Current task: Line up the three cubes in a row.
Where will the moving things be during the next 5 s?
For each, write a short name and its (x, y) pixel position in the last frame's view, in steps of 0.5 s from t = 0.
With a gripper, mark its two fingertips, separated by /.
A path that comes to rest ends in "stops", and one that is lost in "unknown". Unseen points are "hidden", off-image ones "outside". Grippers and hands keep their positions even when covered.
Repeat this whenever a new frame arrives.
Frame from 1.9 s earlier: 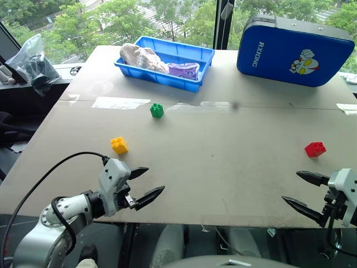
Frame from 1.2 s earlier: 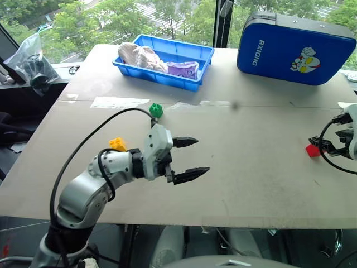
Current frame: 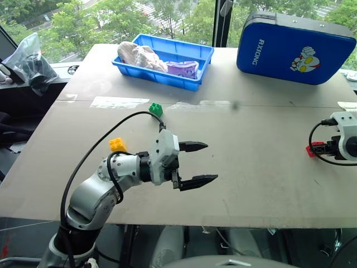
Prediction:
red cube block: (315, 149) (277, 141) (244, 143) (229, 144) stops
green cube block: (156, 111) (156, 111) (156, 111) (156, 111) (156, 111) (156, 111) (156, 111) (160, 113) (178, 125) (193, 137) (192, 142)
left gripper: (208, 146)/(218, 176) (189, 158)/(200, 186) (183, 158)/(194, 186) (178, 156)/(190, 183) (177, 156)/(189, 182) (155, 133)/(173, 145) (151, 103)/(163, 110) (160, 108)/(168, 115) (179, 120)/(185, 131) (195, 132)/(198, 145) (194, 137)/(196, 150)
right gripper: (313, 145)/(310, 150) (279, 135)/(273, 147) (245, 138)/(243, 149) (232, 139)/(230, 150) (228, 135)/(228, 154) (229, 114)/(224, 141) (256, 111)/(240, 142) (265, 117)/(248, 150) (270, 123)/(255, 156) (272, 131)/(260, 164) (273, 141)/(262, 174)

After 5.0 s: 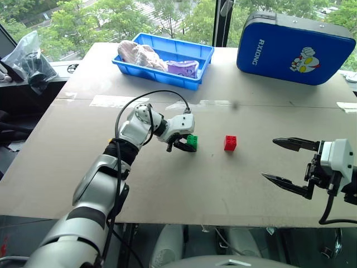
yellow cube block: (118, 146) (118, 146) (118, 146) (118, 146) (119, 145) (121, 145) (142, 135) (151, 138) (151, 141) stops
left gripper: (194, 137)/(196, 150) (194, 136)/(197, 149) (155, 132)/(161, 148) (115, 129)/(124, 147) (113, 135)/(120, 151) (116, 138)/(120, 150) (139, 130)/(141, 141) (149, 132)/(149, 143) (150, 134)/(149, 146) (145, 129)/(144, 148) (134, 142)/(149, 157)
right gripper: (273, 141)/(262, 174) (273, 138)/(262, 171) (262, 140)/(253, 175) (251, 142)/(244, 179) (249, 145)/(243, 182) (249, 149)/(243, 187) (249, 149)/(243, 187) (250, 148)/(244, 186) (250, 147)/(245, 186) (255, 143)/(246, 178) (269, 142)/(254, 167)

